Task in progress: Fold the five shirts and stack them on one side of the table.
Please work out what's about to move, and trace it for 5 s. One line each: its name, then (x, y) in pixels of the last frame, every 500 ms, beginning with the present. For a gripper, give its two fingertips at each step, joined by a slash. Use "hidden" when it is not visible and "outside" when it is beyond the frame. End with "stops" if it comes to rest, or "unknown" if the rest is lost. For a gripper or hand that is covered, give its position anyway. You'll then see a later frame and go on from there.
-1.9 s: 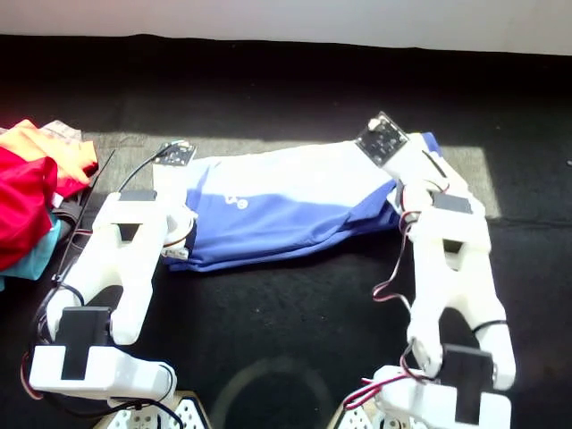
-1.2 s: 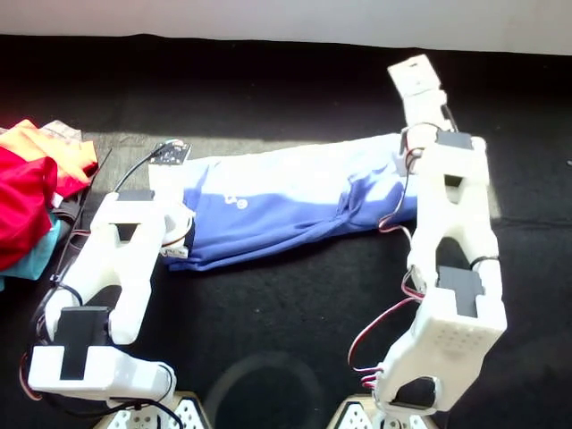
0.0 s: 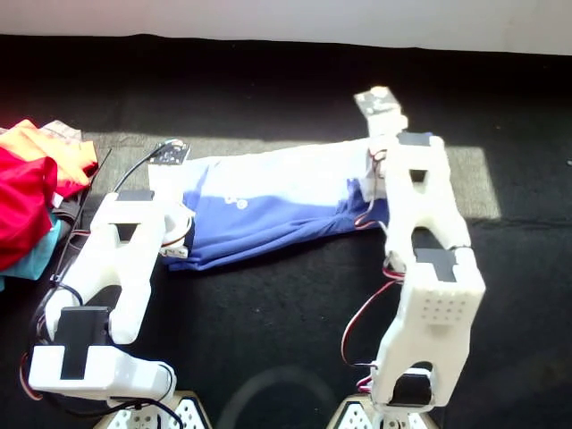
blue shirt: (300, 199) (300, 199) (300, 199) (300, 199) (299, 200) (274, 206) (227, 215) (246, 208) (291, 197) (298, 193) (305, 196)
left gripper: (174, 250)/(180, 250) (174, 250)/(180, 250) (163, 227)/(173, 226) (151, 217)/(184, 214) (157, 220)/(192, 218) (141, 225)/(158, 224) (102, 228)/(108, 227) (173, 197)/(178, 197) (293, 194)/(298, 196) (323, 184)/(327, 187) (342, 191)/(359, 201)
right gripper: (374, 202)/(380, 201) (422, 213)/(427, 213) (462, 205)/(467, 206) (496, 229)/(501, 230) (489, 284)/(494, 286) (463, 324)/(469, 327) (453, 334)/(458, 337) (450, 330)/(456, 332) stops

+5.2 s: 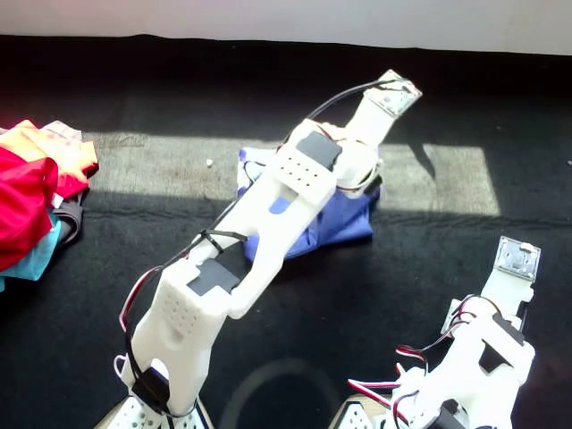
left gripper: (349, 193)/(372, 207) (305, 188)/(321, 197) (349, 237)/(359, 242) (345, 224)/(355, 230) (341, 212)/(351, 217) (316, 198)/(328, 202) (261, 182)/(278, 184) (231, 167)/(248, 167) (203, 155)/(218, 154) (161, 184)/(173, 183) (147, 244)/(158, 244)
right gripper: (449, 330)/(454, 332) (449, 330)/(454, 332) (449, 330)/(454, 332) (449, 330)/(454, 332) (449, 330)/(454, 332) (449, 330)/(454, 332) (449, 330)/(454, 332) (449, 312)/(455, 314) (442, 248)/(449, 250) (421, 192)/(431, 194) (393, 176)/(410, 177)

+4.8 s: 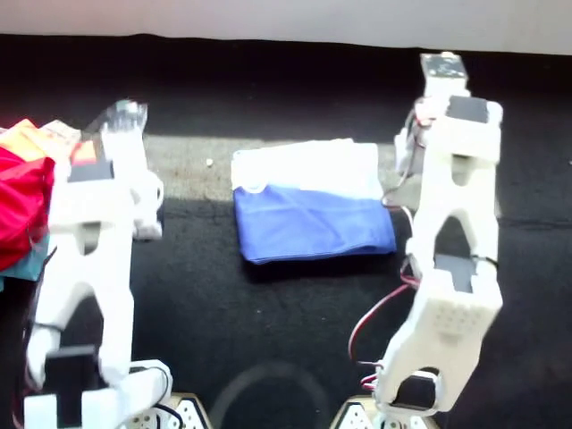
blue shirt: (312, 201) (312, 201) (312, 201) (313, 200) (313, 200) (313, 200) (313, 200) (313, 200) (353, 189) (424, 178) (484, 174)
left gripper: (146, 234)/(158, 233) (148, 259)/(159, 259) (150, 280)/(159, 280) stops
right gripper: (403, 175)/(416, 177) (378, 177)/(400, 177) (358, 177)/(385, 175) (360, 169)/(377, 168) (360, 171)/(378, 169) (354, 184)/(388, 180) (338, 184)/(374, 181) (339, 188)/(361, 186) (383, 181)/(393, 181) (455, 176)/(462, 178) (512, 178)/(519, 181)

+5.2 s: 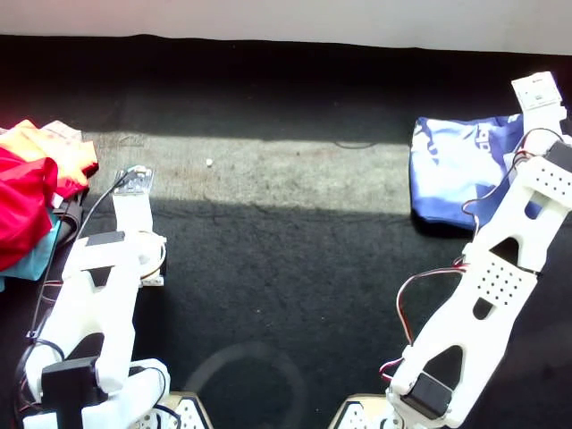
red shirt: (31, 186) (31, 186) (31, 186) (31, 186) (31, 186) (31, 186) (30, 182) (56, 163) (106, 167) (162, 191) (217, 216)
turquoise shirt: (20, 243) (20, 243) (20, 243) (20, 243) (20, 243) (20, 243) (20, 244) (19, 250) (18, 245) (18, 230) (18, 216)
grey shirt: (49, 182) (49, 182) (49, 182) (49, 182) (49, 182) (49, 182) (52, 182) (51, 182) (48, 179) (47, 174) (45, 169)
left gripper: (149, 279)/(158, 279) (149, 279)/(158, 279) (123, 259)/(133, 256) (47, 227)/(73, 210) (38, 210)/(65, 195) (29, 193)/(57, 180) (21, 163)/(35, 157) (71, 114)/(77, 112) (111, 119)/(117, 117) (119, 168)/(126, 166) (128, 216)/(134, 215)
right gripper: (512, 178)/(520, 181) (531, 166)/(556, 179) (525, 160)/(551, 173) (509, 147)/(536, 157) (479, 171)/(506, 180) (449, 196)/(476, 202) (438, 212)/(464, 218) (434, 221)/(460, 226) (426, 223)/(452, 227) (414, 225)/(440, 227) (402, 226)/(429, 226)

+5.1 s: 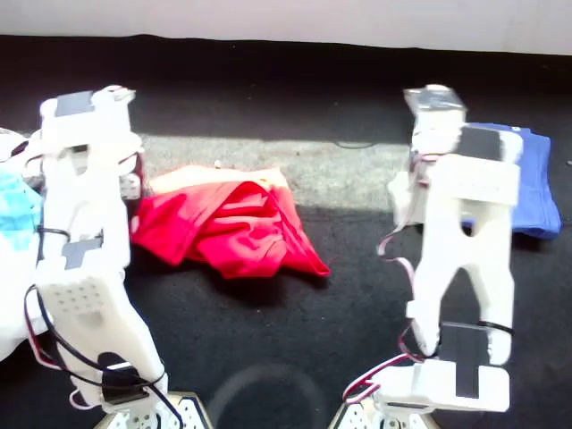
red shirt: (228, 221) (226, 222) (223, 222) (228, 223) (260, 206) (276, 201) (280, 202) (281, 202) (282, 202) (280, 200) (276, 197)
left gripper: (130, 226)/(136, 225) (109, 238)/(134, 226) (92, 216)/(121, 206) (91, 214)/(120, 205) (118, 243)/(150, 240) (178, 239)/(209, 250) (207, 241)/(235, 257) (214, 244)/(233, 254) (218, 242)/(224, 245) (203, 207)/(208, 209) (175, 188)/(180, 190)
right gripper: (399, 226)/(426, 226) (295, 273)/(322, 263) (292, 280)/(316, 267) (322, 246)/(327, 243) (372, 139)/(377, 137) (382, 140)/(388, 137) (390, 164)/(398, 160) (377, 197)/(392, 191) (339, 253)/(363, 243) (314, 286)/(334, 276) (299, 277)/(310, 271)

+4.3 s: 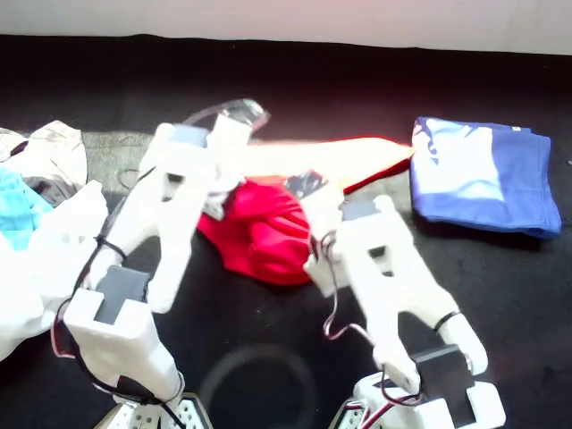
red shirt: (282, 201) (278, 198) (273, 195) (294, 196) (313, 206) (314, 217) (313, 219) (310, 219) (305, 219) stops
left gripper: (214, 214)/(219, 217) (186, 196)/(191, 198) (158, 177)/(164, 178) (153, 161)/(159, 161) (155, 229)/(163, 229) (156, 257)/(183, 262) (154, 262)/(190, 275) (164, 253)/(183, 261) (147, 228)/(157, 231) (141, 245)/(160, 253) (146, 260)/(168, 270)
right gripper: (320, 290)/(344, 278) (305, 281)/(320, 273) (290, 272)/(296, 268) (372, 191)/(378, 188) (411, 202)/(417, 200) (410, 233)/(418, 231) (381, 285)/(398, 275) (372, 317)/(389, 306) (370, 335)/(385, 324) (369, 340)/(384, 329) (369, 340)/(384, 329)

